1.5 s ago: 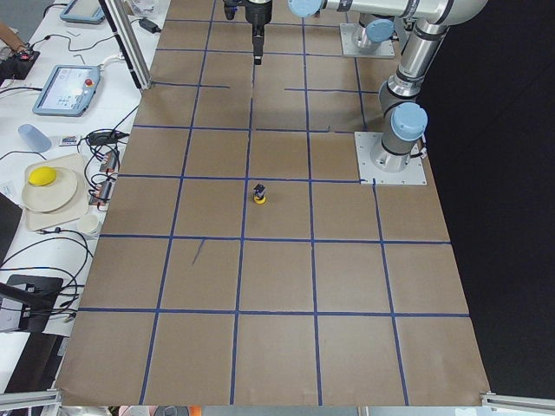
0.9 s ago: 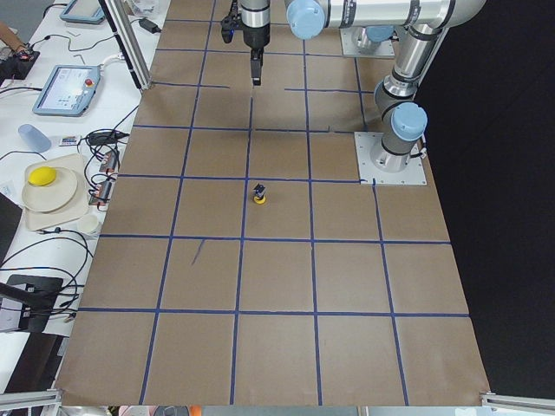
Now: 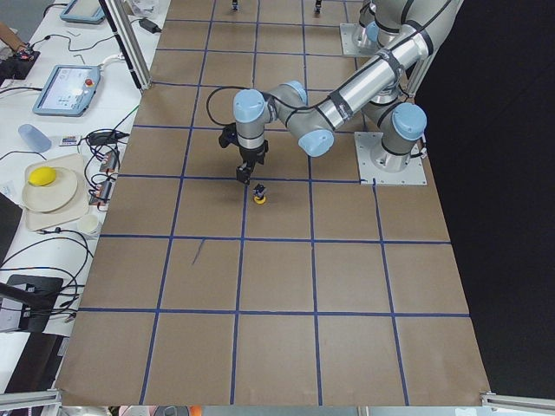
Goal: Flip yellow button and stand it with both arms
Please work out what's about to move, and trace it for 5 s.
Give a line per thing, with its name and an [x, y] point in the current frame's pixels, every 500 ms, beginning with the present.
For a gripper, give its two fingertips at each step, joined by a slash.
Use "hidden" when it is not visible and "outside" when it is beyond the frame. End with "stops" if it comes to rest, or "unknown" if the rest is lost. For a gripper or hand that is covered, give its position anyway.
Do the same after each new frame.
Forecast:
yellow button with black body: [259, 193] [259, 193] [259, 193] [260, 173] [262, 144] hidden hidden hidden hidden hidden hidden
robot's left gripper: [248, 182]/[261, 163] [252, 198]/[267, 180] [254, 199]/[265, 187] [254, 193]/[261, 185] [259, 151]/[265, 143] [264, 72]/[267, 61] [271, 14]/[271, 2] outside stops

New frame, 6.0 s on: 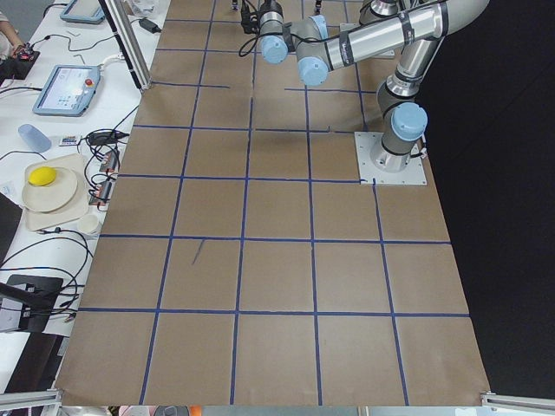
robot's left gripper: outside outside outside [270, 2]/outside [268, 19]/outside [262, 53]/[263, 29] [261, 75]/[264, 55] [264, 78]/[269, 64] [259, 76]/[262, 59] [260, 72]/[261, 52] [258, 74]/[258, 56]

